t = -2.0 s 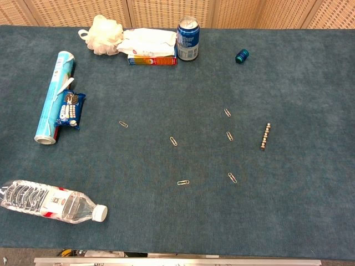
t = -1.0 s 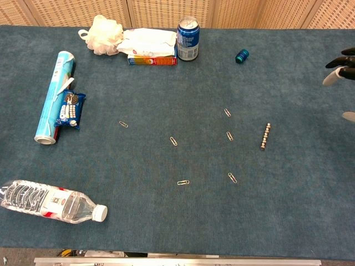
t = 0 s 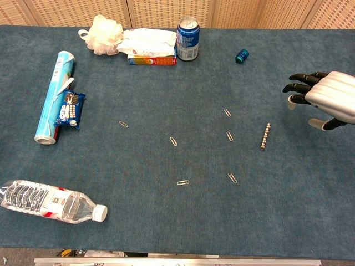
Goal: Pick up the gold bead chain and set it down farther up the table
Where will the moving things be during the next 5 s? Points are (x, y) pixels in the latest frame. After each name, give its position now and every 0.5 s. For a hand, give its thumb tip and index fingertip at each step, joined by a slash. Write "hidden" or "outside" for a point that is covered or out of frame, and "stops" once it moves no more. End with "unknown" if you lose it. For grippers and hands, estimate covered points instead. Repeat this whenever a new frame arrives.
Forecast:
silver and black robot hand: (309, 122)/(291, 109) (297, 126)/(280, 115) (294, 131)/(273, 117) (289, 134)/(270, 121) (284, 135)/(269, 124) (279, 133)/(266, 124) (276, 133)/(265, 125) (273, 133)/(264, 126) stops

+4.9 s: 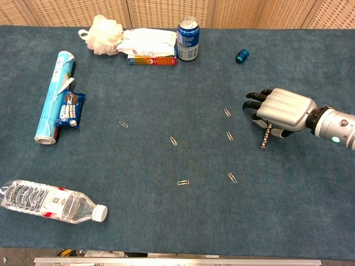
gold bead chain: (267, 136) (267, 136) (266, 137) (261, 139) (250, 132) (240, 127) (238, 123) (241, 110) (240, 106) (236, 103) (234, 103)
metal paper clip: (230, 136) (230, 136) (230, 136) (230, 136) (230, 136) (230, 136) (231, 132) (234, 120) (234, 115) (230, 112) (227, 111)
silver and black robot hand: (271, 131)/(266, 127) (271, 131)/(267, 127) (271, 131)/(267, 127) (264, 132)/(261, 129) (254, 128)/(251, 125) (242, 125)/(238, 122) (240, 120)/(236, 117) (243, 108)/(240, 105) (242, 103)/(239, 100) (238, 101)/(235, 98) (236, 100)/(234, 97)

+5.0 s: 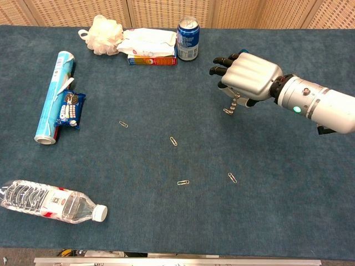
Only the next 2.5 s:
gold bead chain: (234, 103) (248, 101) (271, 112) (274, 115) stops
metal paper clip: (227, 111) (242, 112) (257, 120) (259, 118) stops
metal paper clip: (228, 112) (242, 112) (257, 120) (259, 119) stops
silver and black robot hand: (236, 100)/(234, 97) (250, 98)/(247, 94) (275, 110)/(264, 101) (299, 107)/(280, 80) (328, 108)/(310, 65) (348, 112)/(341, 62)

